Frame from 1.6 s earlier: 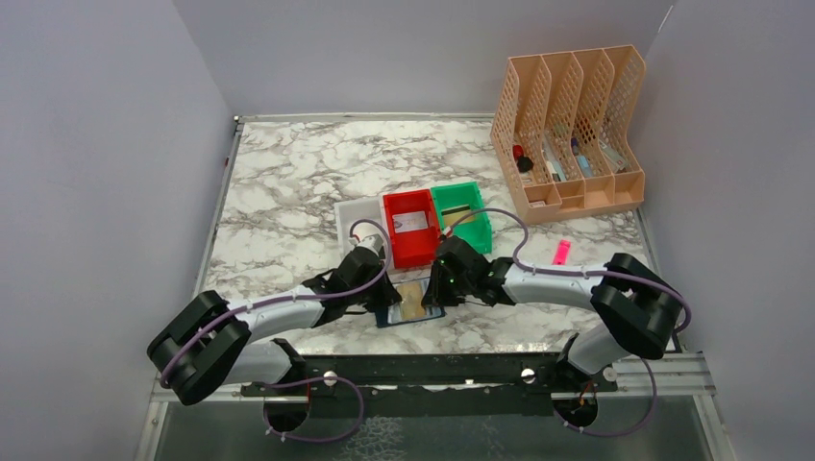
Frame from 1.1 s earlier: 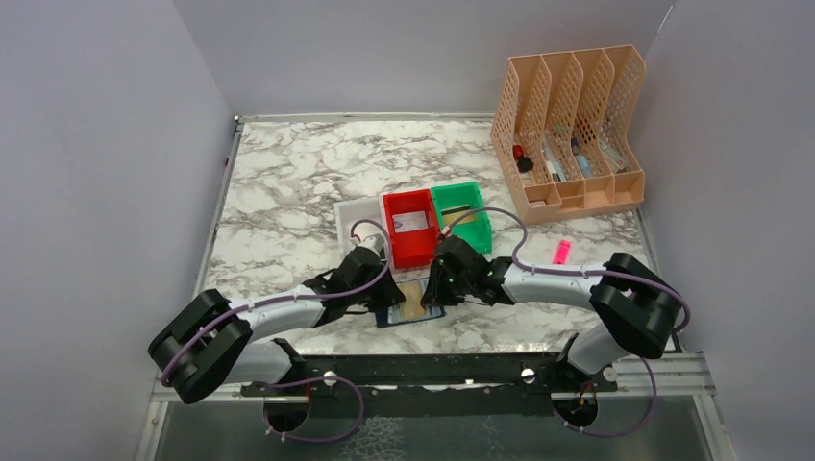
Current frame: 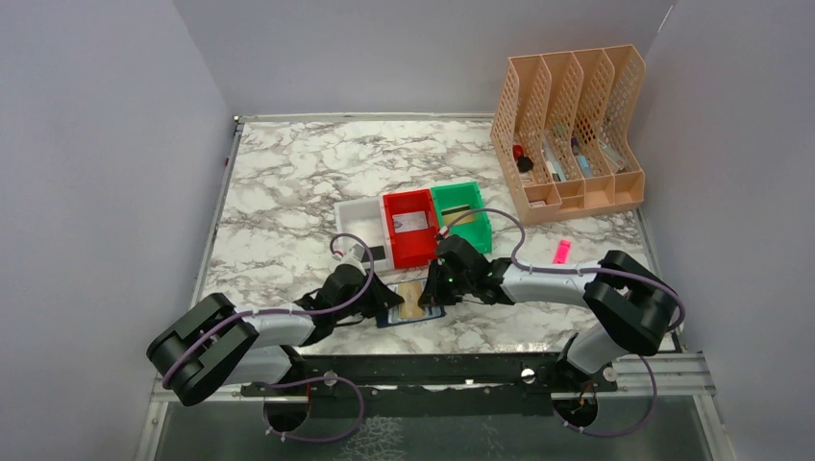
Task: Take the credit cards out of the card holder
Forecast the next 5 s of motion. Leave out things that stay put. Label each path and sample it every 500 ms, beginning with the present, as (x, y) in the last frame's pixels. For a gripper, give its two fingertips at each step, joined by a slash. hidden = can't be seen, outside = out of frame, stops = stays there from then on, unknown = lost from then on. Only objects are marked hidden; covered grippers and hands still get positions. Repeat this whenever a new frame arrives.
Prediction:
gold credit card: (410, 301) (403, 301) (396, 302) (397, 302) (397, 302) (398, 301) (399, 301) (395, 301) (385, 293) (392, 278) (403, 260)
robot's left gripper: (401, 300)/(403, 299) (396, 302)/(396, 302) (387, 302)/(387, 302) (388, 301)/(388, 301) (389, 301)/(389, 301) (390, 298)/(391, 298) (391, 298)/(394, 297) (395, 299)/(395, 299) (383, 290)/(383, 290) (387, 275)/(387, 275) (404, 262)/(404, 262)
robot's right gripper: (420, 303)/(422, 303) (419, 302)/(421, 302) (419, 301)/(421, 301) (416, 307)/(421, 306) (403, 308)/(411, 307) (401, 309)/(409, 308) (401, 308)/(409, 308) (401, 307)/(408, 307) (404, 306)/(412, 306) (409, 289)/(424, 286) (426, 269)/(448, 263)

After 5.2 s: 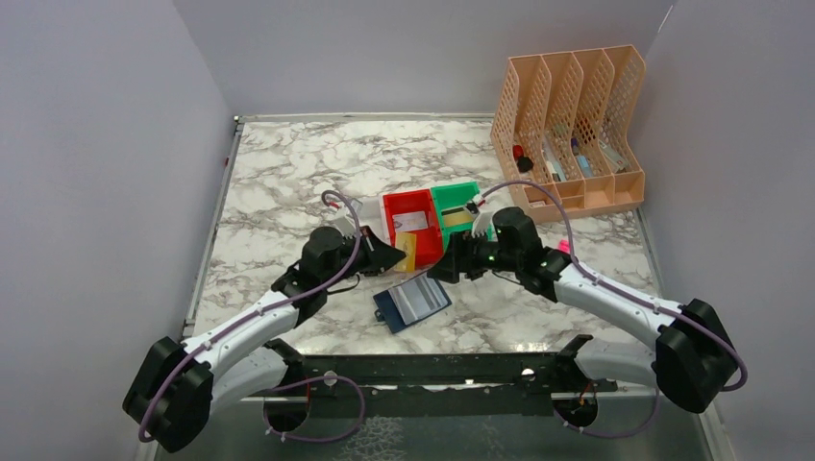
gold credit card: (406, 252) (418, 255) (423, 255) (424, 255) (425, 256) (430, 255) (447, 235) (460, 218) stops
robot's left gripper: (405, 253)/(405, 253) (415, 256)/(415, 256) (419, 254)/(419, 254) (421, 255)/(421, 255) (422, 256)/(422, 256) (417, 260)/(424, 261) (403, 258)/(419, 258) (364, 256)/(392, 253) (350, 261)/(382, 257) stops
robot's right gripper: (429, 272)/(446, 267) (429, 268)/(434, 265) (429, 267)/(430, 266) (428, 266)/(429, 265) (428, 266)/(428, 266) (432, 264)/(432, 264) (450, 243)/(450, 243) (465, 224)/(465, 224) (459, 221)/(459, 221) (469, 210)/(469, 210) (465, 215)/(465, 215)

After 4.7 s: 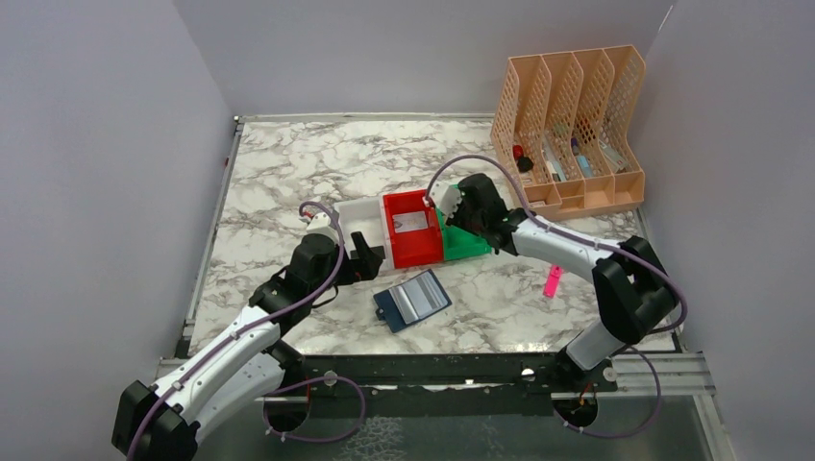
robot's right gripper: (467, 213)/(467, 213) (464, 210)/(464, 209) (462, 210)/(462, 209) (461, 211)/(463, 208) (460, 213)/(461, 213) (457, 212)/(457, 211) (463, 203)/(463, 203) (463, 206)/(463, 206) (461, 211)/(461, 211) (460, 214)/(460, 210) (460, 207)/(465, 191)

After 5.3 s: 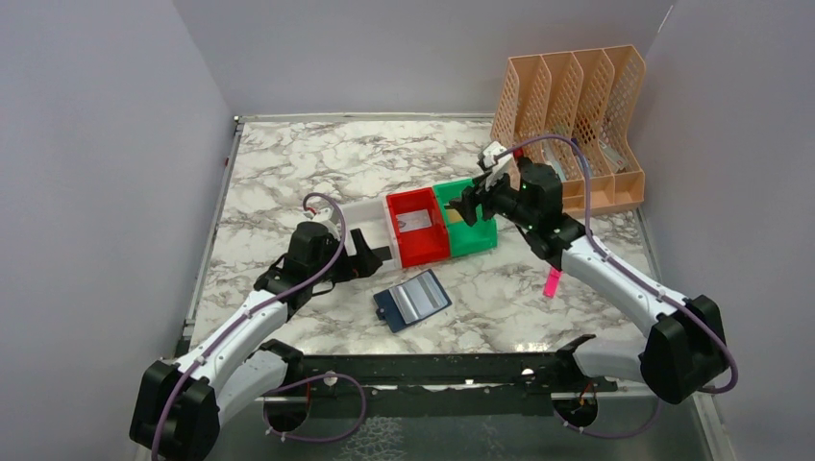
robot's left gripper: (352, 266)/(381, 261) (351, 262)/(380, 257) (356, 261)/(384, 258) (362, 266)/(389, 264) (365, 263)/(392, 262) (375, 271)/(403, 273) (396, 283)/(419, 286) (401, 302)/(416, 302) (398, 301)/(410, 300) stops
robot's right gripper: (450, 201)/(471, 182) (452, 255)/(479, 253) (461, 219)/(494, 219) (467, 217)/(500, 216) (460, 217)/(491, 216) (463, 247)/(487, 247) (466, 274)/(480, 274) (451, 298)/(459, 297) (435, 299)/(442, 297) stops

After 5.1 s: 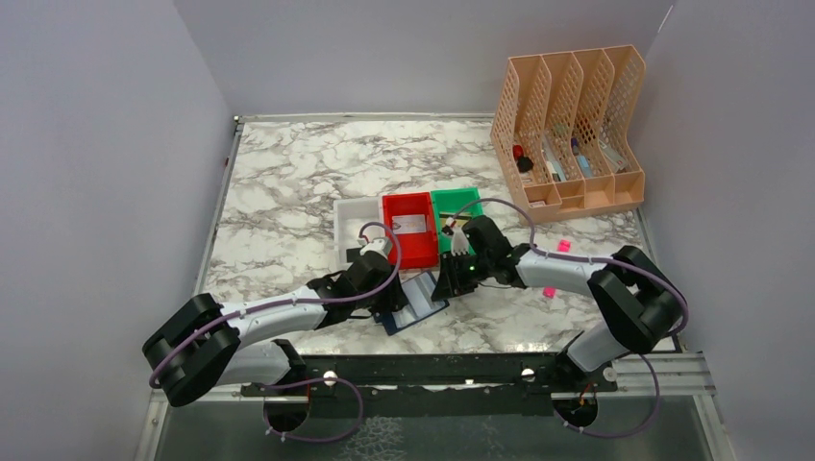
robot's left gripper: (396, 300)/(407, 300) (396, 300)/(407, 300) (396, 300)/(407, 300) (393, 299)/(404, 299) (387, 304)/(398, 304) (387, 304)/(398, 305) (388, 304)/(398, 304) (377, 301)/(387, 300) (365, 298)/(381, 296) (379, 295)/(393, 295) (387, 302)/(397, 302)
robot's right gripper: (432, 298)/(436, 297) (430, 298)/(434, 297) (433, 296)/(440, 293) (431, 301)/(436, 299) (428, 296)/(436, 293) (425, 299)/(431, 296) (414, 301)/(419, 299) (401, 308)/(405, 307) (393, 321)/(400, 318) (401, 307)/(407, 305) (404, 308)/(409, 306)

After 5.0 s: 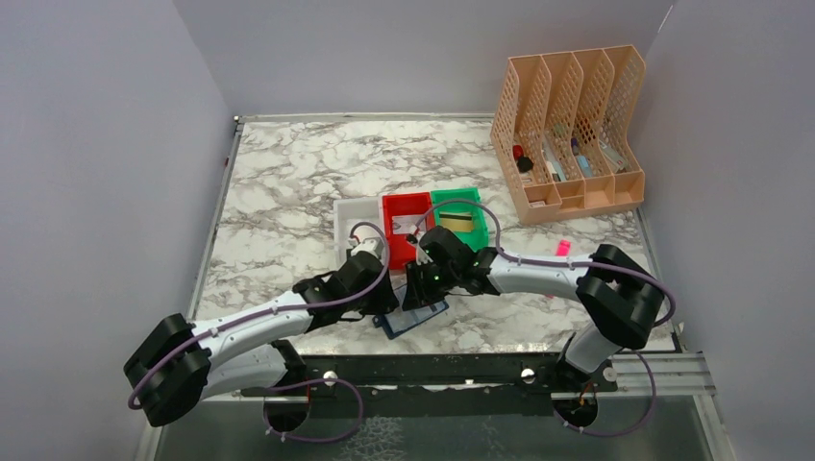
robot's right gripper: (404, 308)/(409, 306) (404, 312)/(411, 310) (405, 314)/(405, 314) (407, 313)/(407, 313) (413, 311)/(413, 311) (418, 309)/(419, 309) (409, 310)/(413, 310) (414, 306)/(414, 306) (423, 306)/(424, 306) (417, 307)/(421, 308) (414, 306)/(418, 306)

